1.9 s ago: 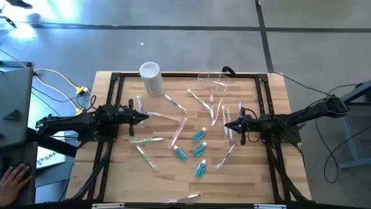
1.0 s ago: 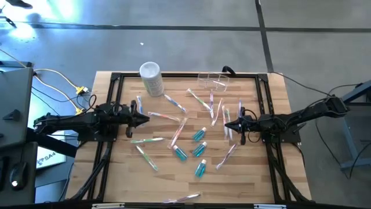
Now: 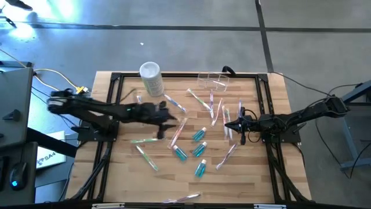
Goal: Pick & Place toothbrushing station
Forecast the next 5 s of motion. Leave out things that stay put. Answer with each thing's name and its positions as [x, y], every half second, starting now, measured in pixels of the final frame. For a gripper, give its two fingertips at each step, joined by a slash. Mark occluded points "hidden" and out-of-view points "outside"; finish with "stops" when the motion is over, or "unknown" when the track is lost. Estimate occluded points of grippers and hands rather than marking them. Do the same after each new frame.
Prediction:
small blue mouthwash bottle: [199, 134] [199, 134] [199, 134] [199, 134] [199, 134] [199, 134] [199, 135] [199, 127] [203, 129] stops
robot's left gripper: [179, 120]/[178, 126] [195, 123]/[195, 129] [196, 126]/[196, 133] [199, 127]/[200, 136] [200, 131]/[201, 140] [201, 132]/[202, 140] [200, 135]/[200, 137] [200, 127]/[200, 129] [207, 128]/[206, 131] [209, 124]/[209, 127] [208, 123]/[208, 126]
robot's right gripper: [225, 125]/[225, 125] [224, 126]/[224, 126] [224, 126]/[224, 126] [224, 126]/[224, 126] [224, 126]/[224, 126] [224, 126]/[224, 126] [224, 126]/[224, 126] [224, 126]/[224, 126] [224, 125]/[224, 120] [213, 129]/[214, 122] [209, 130]/[210, 124]

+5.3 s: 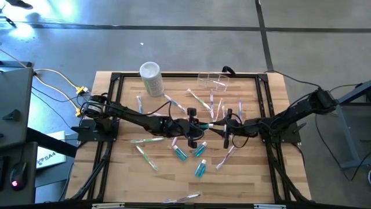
small blue mouthwash bottle: [205, 126] [205, 124] [207, 120] [217, 92] [219, 70] hidden hidden hidden hidden hidden [214, 85]
robot's left gripper: [208, 123]/[208, 126] [208, 123]/[208, 129] [196, 118]/[195, 133] [172, 108]/[173, 123] [168, 106]/[171, 120] [167, 109]/[170, 122] stops
robot's right gripper: [209, 129]/[209, 125] [209, 129]/[209, 126] [212, 123]/[213, 119] [218, 98]/[221, 96] [223, 67]/[225, 66] [217, 70]/[219, 69] [216, 76]/[218, 75] [214, 82]/[216, 80] [214, 83]/[217, 81] [213, 83]/[218, 80] [214, 74]/[220, 70]

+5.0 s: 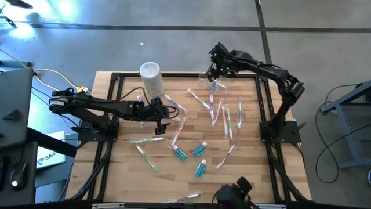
wrapped blue toothbrush: [239, 114] [239, 114] [239, 114] [239, 114] [239, 114] [238, 114] [234, 114] [223, 118] [202, 128] [198, 129] [197, 129]
robot's left gripper: [169, 110]/[171, 123] [167, 110]/[168, 124] [166, 114]/[167, 128] [168, 114]/[169, 127] [168, 114]/[170, 128] [169, 116]/[170, 129] [171, 120]/[171, 133] [180, 112]/[178, 126] [187, 123]/[184, 136] [191, 118]/[189, 129] [195, 112]/[193, 121]
robot's right gripper: [214, 74]/[220, 70] [232, 89]/[238, 86] [244, 102]/[250, 98] [242, 111]/[249, 108] [240, 112]/[246, 110] [240, 113]/[244, 112] [240, 111]/[240, 110] [217, 116]/[217, 116] [200, 128]/[200, 128] [194, 128]/[194, 127] [195, 128]/[195, 128]

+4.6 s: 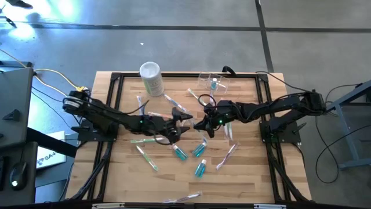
wrapped blue toothbrush: [198, 129] [197, 129] [197, 129] [197, 129] [196, 127] [191, 120] [184, 115] [189, 116] [191, 117] [193, 119] [212, 106]
robot's left gripper: [194, 117]/[191, 127] [195, 113]/[194, 120] [193, 117]/[192, 119] [191, 122]/[191, 122] [184, 118]/[184, 118] [180, 120]/[179, 120] [178, 120]/[178, 120] [184, 123]/[184, 123] [185, 123]/[185, 123] [185, 122]/[185, 125] [186, 118]/[184, 128]
robot's right gripper: [194, 128]/[194, 127] [195, 128]/[195, 128] [195, 128]/[195, 128] [194, 127]/[195, 123] [207, 124]/[205, 119] [210, 130]/[209, 124] [195, 126]/[195, 118] [190, 125]/[190, 116] [190, 122]/[190, 118] [190, 122]/[190, 121] [210, 109]/[210, 109]

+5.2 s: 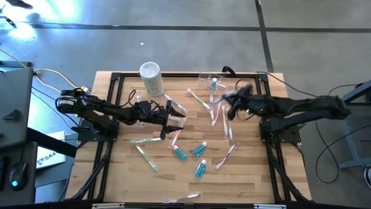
wrapped blue toothbrush: [224, 97] [232, 77] [225, 75] [223, 77] stops
robot's left gripper: [186, 118]/[184, 129] [186, 119]/[184, 130] [185, 120]/[183, 131] [185, 120]/[183, 131] [184, 121]/[182, 132] [184, 121]/[183, 132] [179, 109]/[177, 119] [179, 100]/[177, 110] [181, 101]/[178, 110] [183, 103]/[180, 111] [181, 106]/[180, 112]
robot's right gripper: [223, 95]/[224, 94] [232, 75]/[233, 74] [228, 71]/[228, 71] [226, 71]/[226, 71] [223, 73]/[224, 73] [222, 69]/[228, 67] [219, 97]/[219, 91] [217, 123]/[215, 116] [212, 132]/[211, 125] [205, 139]/[205, 131] [206, 142]/[205, 135]

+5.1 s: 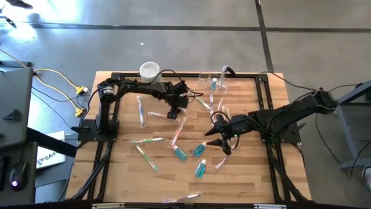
wrapped blue toothbrush: [174, 105] [172, 107] [179, 101] [188, 91] [188, 77] [191, 72] [197, 70] [208, 68] stops
robot's left gripper: [181, 107]/[180, 112] [180, 110]/[180, 110] [187, 106]/[187, 107] [198, 95]/[198, 95] [194, 75]/[194, 75] [195, 73]/[195, 73] [202, 67]/[202, 67] [213, 64]/[213, 64] stops
robot's right gripper: [207, 144]/[206, 136] [212, 144]/[214, 137] [214, 139]/[217, 132] [216, 134]/[220, 129] [215, 132]/[219, 127] [215, 132]/[219, 126] stops

